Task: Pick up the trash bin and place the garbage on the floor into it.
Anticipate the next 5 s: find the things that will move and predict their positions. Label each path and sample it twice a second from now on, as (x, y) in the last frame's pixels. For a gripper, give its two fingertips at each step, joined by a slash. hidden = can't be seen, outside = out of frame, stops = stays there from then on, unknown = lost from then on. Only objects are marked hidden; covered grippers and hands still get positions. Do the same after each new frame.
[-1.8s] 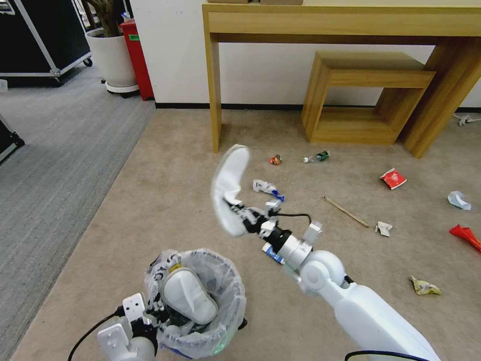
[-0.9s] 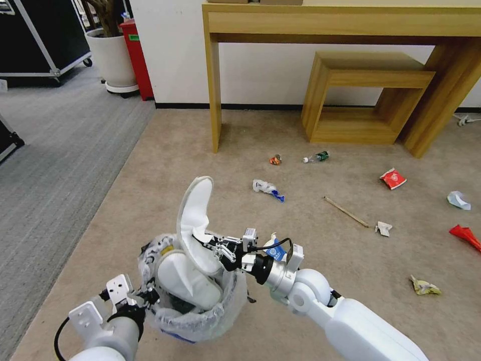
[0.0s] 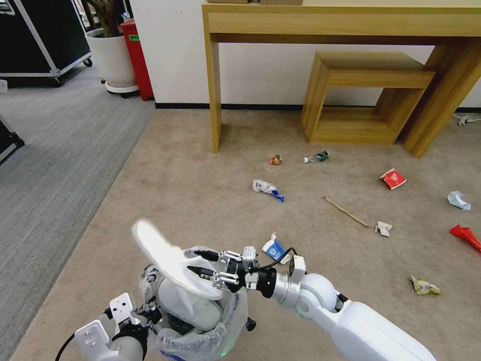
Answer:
trash bin with plastic liner: (194, 305) (193, 304) (189, 298) (186, 291) (186, 281) (189, 272) (190, 272) (190, 273) (191, 275) (192, 275) (193, 280)
white slipper: (177, 262) (204, 297) (197, 305) (186, 308) (186, 298) (190, 289) (190, 289) (192, 290) (192, 292) (193, 293) (194, 297)
white slipper: (189, 303) (184, 300) (180, 292) (177, 283) (179, 275) (182, 265) (182, 266) (183, 267) (184, 269) (186, 269) (186, 273)
crushed blue paper cup: (276, 250) (276, 250) (276, 250) (276, 250) (276, 250) (276, 250) (278, 258) (281, 276) (284, 297) (289, 325) (290, 341)
white and blue plastic wrapper: (268, 190) (268, 190) (268, 190) (268, 190) (268, 190) (268, 190) (269, 194) (271, 205) (273, 217) (276, 233) (277, 244)
robot's left gripper: (154, 300)/(154, 300) (155, 301)/(155, 301) (142, 287)/(142, 287) (147, 284)/(147, 284) (147, 274)/(148, 274) (149, 267)/(150, 267) (151, 268)/(151, 268) (151, 268)/(152, 268) (152, 270)/(152, 270) (153, 271)/(153, 271) (154, 274)/(154, 274)
robot's right gripper: (198, 251)/(192, 266) (215, 223)/(198, 247) (293, 172)/(267, 178) (358, 188)/(326, 190) (427, 199)/(379, 196) (437, 218)/(386, 213) (425, 219)/(377, 215) (418, 216)/(370, 213) (408, 213)/(361, 211) (407, 210)/(360, 209) (412, 205)/(366, 203)

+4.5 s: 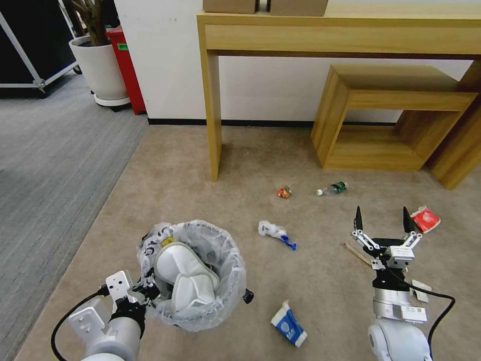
trash bin with plastic liner: (192, 275) (193, 280) (194, 287) (194, 291) (195, 293) (196, 296) (198, 297) (199, 296) (200, 296) (203, 298) (207, 301)
white slipper: (193, 293) (194, 297) (194, 304) (196, 308) (197, 311) (198, 314) (199, 314) (200, 312) (201, 313) (204, 315) (207, 318)
white slipper: (186, 269) (186, 273) (186, 280) (186, 283) (187, 286) (188, 289) (190, 289) (191, 288) (191, 288) (194, 290) (198, 293)
crushed blue paper cup: (289, 325) (290, 341) stops
white and blue plastic wrapper: (276, 233) (277, 244) stops
robot's left gripper: (153, 271)/(153, 271) (154, 274)/(154, 274) (156, 282)/(156, 282) (154, 286)/(154, 286) (156, 290)/(157, 289) (158, 291)/(158, 291) (160, 290)/(160, 290) (161, 288)/(161, 288) (161, 287)/(161, 287) (165, 289)/(165, 289) (169, 293)/(170, 293)
robot's right gripper: (407, 210)/(360, 209) (412, 205)/(366, 203) (348, 235)/(319, 243) (352, 307)/(322, 312) (331, 334)/(301, 336) (322, 331)/(294, 333) (313, 331)/(298, 333) (306, 325)/(306, 325) (297, 315)/(297, 315) (309, 326)/(295, 327) (314, 335)/(286, 337)

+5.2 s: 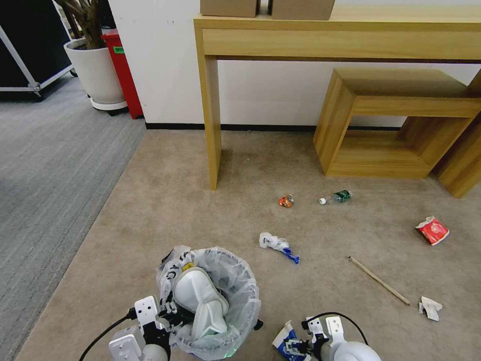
trash bin with plastic liner: (209, 302) (210, 304) (210, 305) (210, 305) (210, 306) (212, 308) (213, 308) (215, 304) (215, 295) (214, 285) (212, 287)
white slipper: (209, 320) (209, 320) (210, 321) (209, 322) (209, 323) (211, 325) (212, 325) (214, 321) (215, 312) (216, 302) (212, 304)
white slipper: (199, 294) (200, 295) (201, 296) (200, 296) (200, 297) (202, 299) (203, 300) (205, 296) (205, 288) (205, 278) (202, 280)
crushed blue paper cup: (291, 344) (291, 344) (291, 344) (291, 343) (294, 341) (295, 338) (297, 326) (302, 253) (272, 235) (225, 253) (225, 268)
robot's left gripper: (171, 295)/(171, 295) (172, 296)/(172, 296) (172, 296)/(172, 296) (172, 296)/(173, 296) (173, 297)/(173, 297) (175, 299)/(175, 299) (176, 300)/(176, 300) (178, 298)/(178, 298) (180, 283)/(180, 283) (176, 279)/(177, 279) (173, 282)/(174, 282)
robot's right gripper: (312, 338)/(284, 341) (312, 335)/(284, 337) (308, 338)/(280, 341) (306, 337)/(281, 338) (300, 331)/(285, 331) (294, 329)/(291, 329) (295, 318)/(295, 318) (313, 242)/(312, 242) (270, 202)/(270, 202) (223, 236)/(223, 236) (214, 265)/(210, 271)

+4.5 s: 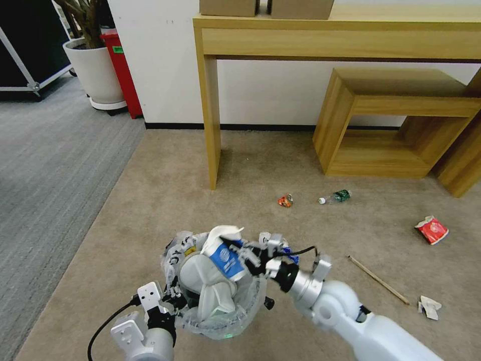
trash bin with plastic liner: (214, 285) (212, 287) (209, 290) (210, 291) (207, 287) (200, 279) (190, 279) (184, 281) stops
white slipper: (216, 302) (212, 304) (207, 307) (209, 308) (204, 304) (196, 296) (187, 297) (181, 299) stops
white slipper: (205, 278) (202, 280) (198, 282) (199, 283) (195, 278) (188, 271) (178, 271) (172, 274) stops
crushed blue paper cup: (225, 253) (225, 268) (225, 284) (226, 285) (222, 281) (217, 274) (208, 274) (202, 276) (201, 276) (201, 274) (202, 272)
white and blue plastic wrapper: (277, 246) (277, 246) (277, 246) (277, 246) (277, 246) (277, 246) (277, 246) (277, 246) (278, 250) (279, 259) (280, 268)
robot's left gripper: (176, 279)/(177, 279) (173, 282)/(174, 282) (173, 283)/(173, 283) (174, 284)/(174, 284) (169, 279)/(169, 279) (160, 271)/(160, 271) (151, 271)/(151, 271) (144, 276)/(145, 276) stops
robot's right gripper: (223, 236)/(223, 236) (214, 265)/(210, 271) (225, 249)/(213, 268) (244, 219)/(228, 238) (319, 192)/(291, 198) (369, 209)/(334, 212) (374, 227)/(339, 224) (358, 223)/(322, 223) (340, 222)/(306, 224) (332, 227)/(299, 231) (328, 226)/(296, 231)

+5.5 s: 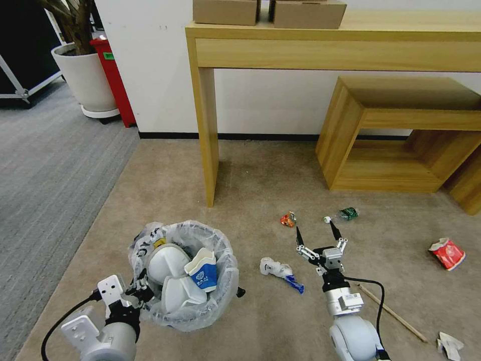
trash bin with plastic liner: (184, 275) (188, 278) (190, 281) (191, 282) (181, 285) (158, 285) (152, 282) (155, 283) (157, 285) (160, 287) (163, 291)
white slipper: (183, 294) (186, 296) (189, 299) (190, 301) (179, 303) (155, 303) (149, 299) (152, 301) (155, 302) (158, 305) (162, 308)
white slipper: (173, 269) (176, 270) (178, 274) (179, 275) (169, 277) (146, 277) (140, 274) (143, 276) (146, 278) (149, 281) (152, 284)
crushed blue paper cup: (202, 270) (206, 272) (208, 275) (209, 276) (199, 279) (177, 281) (171, 277) (174, 279) (176, 281) (179, 283) (181, 286)
white and blue plastic wrapper: (280, 273) (276, 272) (258, 269) (258, 269) (257, 272) (256, 283) (257, 297) (257, 300) (257, 302) stops
robot's left gripper: (145, 272)/(145, 272) (149, 274)/(149, 274) (151, 278)/(151, 278) (150, 280)/(150, 280) (143, 279)/(143, 279) (114, 279)/(114, 279) (114, 276)/(114, 276) (116, 274)/(116, 274) (118, 278)/(119, 278) (121, 284)/(121, 284) (124, 289)/(124, 289)
robot's right gripper: (332, 223)/(298, 228) (334, 225)/(301, 230) (338, 225)/(304, 230) (332, 227)/(298, 234) (328, 229)/(295, 236) (322, 228)/(290, 235) (320, 228)/(289, 235) (329, 222)/(296, 230) (301, 224)/(282, 246) (279, 267)/(269, 293) (269, 286)/(260, 313)

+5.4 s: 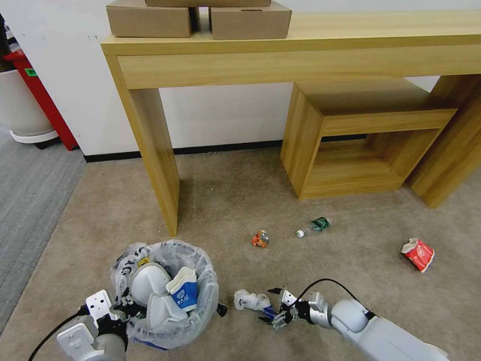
trash bin with plastic liner: (165, 294) (166, 296) (167, 297) (169, 297) (171, 296) (172, 297) (173, 298) (174, 293) (175, 286) (179, 282) (177, 288)
white slipper: (165, 311) (165, 313) (166, 314) (168, 314) (170, 313) (171, 313) (171, 315) (172, 310) (174, 303) (178, 299) (177, 306)
white slipper: (154, 287) (155, 289) (156, 290) (158, 290) (160, 289) (161, 289) (161, 291) (162, 286) (164, 279) (167, 276) (165, 283)
crushed blue paper cup: (183, 289) (183, 290) (184, 292) (186, 292) (187, 291) (188, 292) (188, 293) (190, 288) (193, 281) (197, 277) (195, 284)
white and blue plastic wrapper: (257, 305) (257, 306) (256, 306) (256, 305) (256, 305) (255, 303) (254, 297) (257, 260) (244, 225) (184, 237) (181, 266)
robot's left gripper: (128, 291)/(128, 291) (129, 292)/(129, 292) (130, 294)/(130, 294) (133, 293)/(134, 293) (134, 290)/(134, 290) (135, 292)/(135, 292) (136, 293)/(136, 293) (137, 290)/(137, 290) (139, 281)/(139, 280) (142, 279)/(142, 279) (141, 286)/(141, 286)
robot's right gripper: (268, 291)/(259, 318) (267, 296)/(257, 323) (263, 289)/(253, 315) (261, 283)/(251, 307) (250, 285)/(240, 310) (245, 289)/(239, 301) (243, 286)/(243, 286) (245, 255)/(245, 255) (246, 190)/(246, 190) (170, 225)/(170, 225) (177, 253)/(177, 254)

